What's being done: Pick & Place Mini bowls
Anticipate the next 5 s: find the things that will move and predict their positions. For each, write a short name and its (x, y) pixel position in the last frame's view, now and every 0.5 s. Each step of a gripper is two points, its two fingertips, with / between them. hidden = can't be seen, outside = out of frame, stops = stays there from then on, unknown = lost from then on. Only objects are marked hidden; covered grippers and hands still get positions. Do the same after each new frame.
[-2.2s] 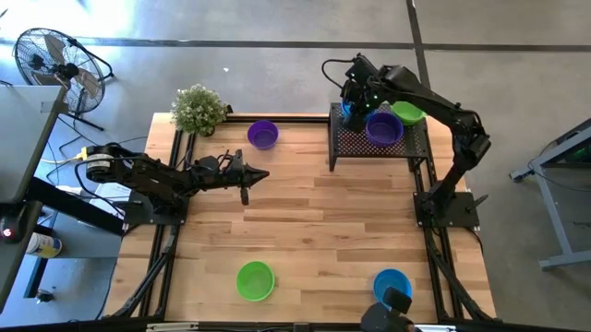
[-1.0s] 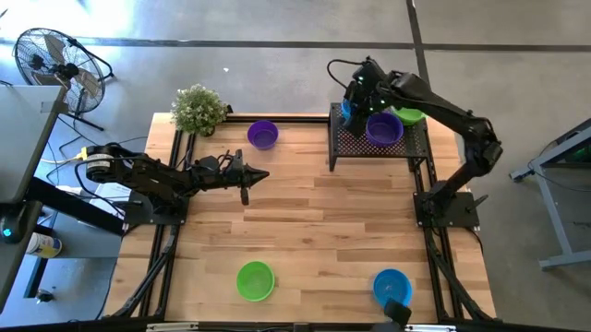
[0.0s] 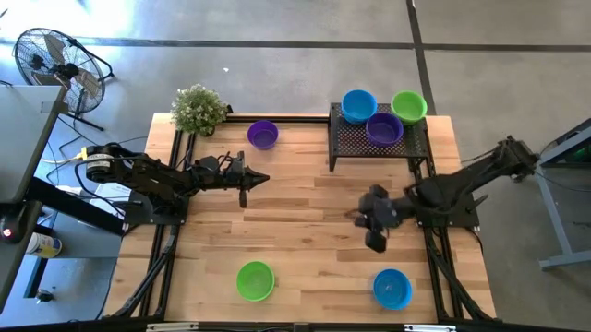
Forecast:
blue mini bowl: (392, 289) (392, 289) (392, 290) (378, 270) (360, 245) (345, 223) (340, 217) (337, 213) (337, 213) (336, 210) (341, 153)
robot's right gripper: (353, 223)/(353, 223) (384, 256)/(387, 248) (386, 277)/(387, 268) (377, 274)/(377, 274) (363, 240)/(363, 240) (356, 215)/(356, 215) (350, 207)/(350, 207) (347, 205)/(352, 199) (338, 233)/(339, 223) (337, 228)/(337, 227) (329, 187)/(329, 187)

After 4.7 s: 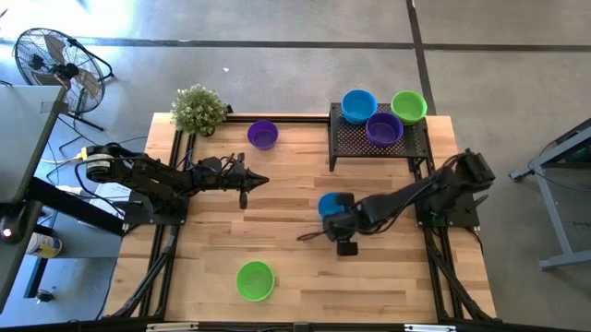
blue mini bowl: (335, 209) (344, 116) (358, 102) stops
green mini bowl: (255, 280) (255, 280) (255, 280) (255, 280) (255, 280) (255, 280) (255, 280) (255, 280) (255, 280) (254, 279) (269, 257)
robot's left gripper: (269, 180)/(269, 180) (269, 180)/(269, 180) (269, 179)/(269, 179) (269, 179)/(269, 179) (269, 180)/(269, 180) (269, 180)/(269, 180) (270, 186)/(270, 186) (278, 216)/(278, 216) (262, 239)/(261, 245) (249, 259)/(249, 269) (263, 246)/(263, 246)
robot's right gripper: (334, 226)/(334, 226) (337, 140)/(337, 139) (351, 106)/(351, 105) (354, 111)/(354, 111) (352, 114)/(353, 112) (349, 117)/(351, 111) (334, 158)/(334, 157) (336, 183)/(336, 183) (337, 188)/(337, 188) (337, 194)/(337, 194) (337, 193)/(337, 193)

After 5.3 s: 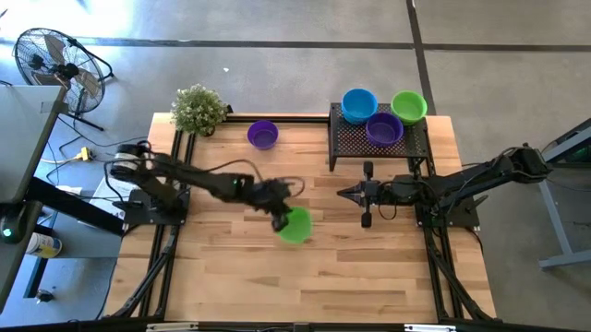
green mini bowl: (294, 225) (316, 210) (319, 211) (319, 212) (319, 213) (323, 217) (325, 222) (325, 224) (326, 213) (358, 135) (395, 90)
robot's left gripper: (291, 211)/(291, 211) (313, 195)/(313, 195) (315, 195)/(316, 199) (308, 189)/(308, 189) (286, 188)/(286, 188) stops
robot's right gripper: (337, 193)/(337, 193) (337, 193)/(337, 193) (337, 192)/(337, 192) (333, 194)/(333, 193) (322, 223)/(322, 216) (323, 230)/(322, 223) (325, 211)/(326, 205) (322, 214)/(323, 207) (321, 204)/(321, 204) (366, 129)/(366, 129) (409, 79)/(409, 79)

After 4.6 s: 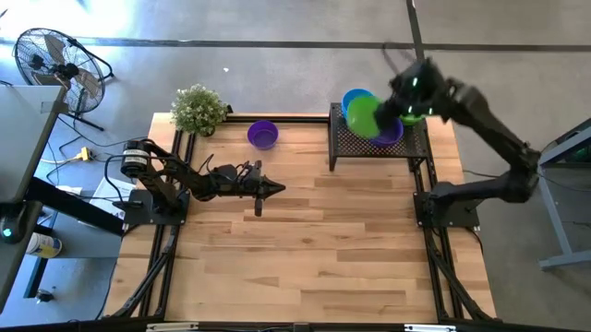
green mini bowl: (367, 116) (403, 84) (404, 89) (404, 91) (407, 89) (406, 98) (405, 103) stops
robot's left gripper: (286, 188)/(286, 188) (286, 190)/(286, 190) (286, 190)/(286, 190) (286, 190)/(286, 190) (286, 190)/(286, 190) (286, 190)/(286, 190) (286, 190)/(286, 190) (286, 190)/(286, 190) (286, 190)/(286, 190) (285, 183)/(285, 184) (276, 157)/(276, 157)
robot's right gripper: (376, 110)/(376, 110) (416, 79)/(416, 79) (420, 85)/(420, 85) (420, 86)/(420, 86) (423, 82)/(423, 82) (421, 89)/(421, 89) (416, 90)/(421, 88) (408, 89)/(408, 89) (358, 63)/(358, 63) (321, 94)/(321, 94) (341, 143)/(341, 143)

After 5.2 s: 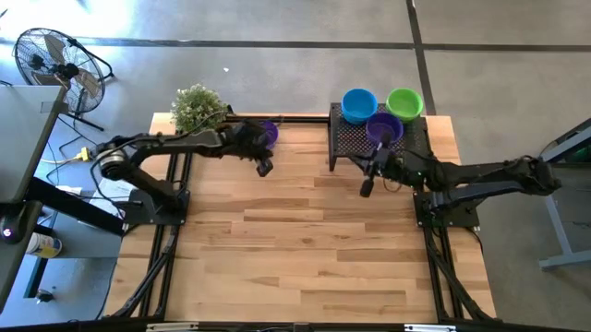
purple mini bowl: (262, 135) (262, 135) (272, 147) (282, 160) (300, 184) (310, 201) (311, 212) (318, 208) (313, 210) (325, 198) (336, 185)
robot's left gripper: (272, 152)/(273, 153) (272, 139)/(276, 146) (267, 148)/(269, 151) (278, 161)/(278, 161) (308, 205)/(308, 205) (314, 210)/(314, 214) (307, 216)/(306, 217) (292, 205)/(292, 205) (285, 199)/(285, 199) (285, 200)/(285, 200) (280, 194)/(280, 194)
robot's right gripper: (346, 153)/(346, 153) (346, 162)/(346, 162) (346, 162)/(346, 162) (345, 165)/(345, 165) (345, 171)/(345, 171) (343, 173)/(343, 173) (342, 174)/(342, 174) (323, 205)/(324, 196) (326, 224)/(324, 215) (321, 220)/(321, 218) (333, 206)/(333, 206)

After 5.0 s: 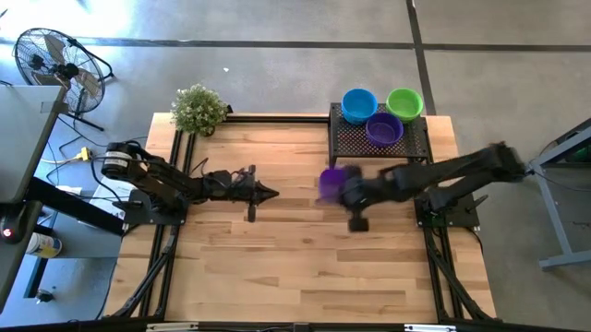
purple mini bowl: (336, 185) (384, 125) (383, 128) (381, 131) (382, 132) (382, 134) (383, 135) (378, 132) stops
robot's left gripper: (280, 194)/(280, 194) (271, 188)/(271, 188) (267, 185)/(267, 185) (267, 185)/(267, 185) (260, 183)/(260, 183) (258, 182)/(258, 182) (249, 169)/(249, 169) (241, 168)/(241, 168) (235, 168)/(235, 168) (232, 165)/(232, 165) (230, 162)/(230, 162)
robot's right gripper: (333, 206)/(333, 206) (382, 142)/(382, 142) (378, 137)/(378, 137) (374, 140)/(376, 136) (367, 134)/(367, 133) (353, 154)/(353, 153) (357, 169)/(357, 169) (369, 169)/(369, 169) (373, 172)/(373, 172) (372, 174)/(372, 174) (373, 169)/(373, 169)

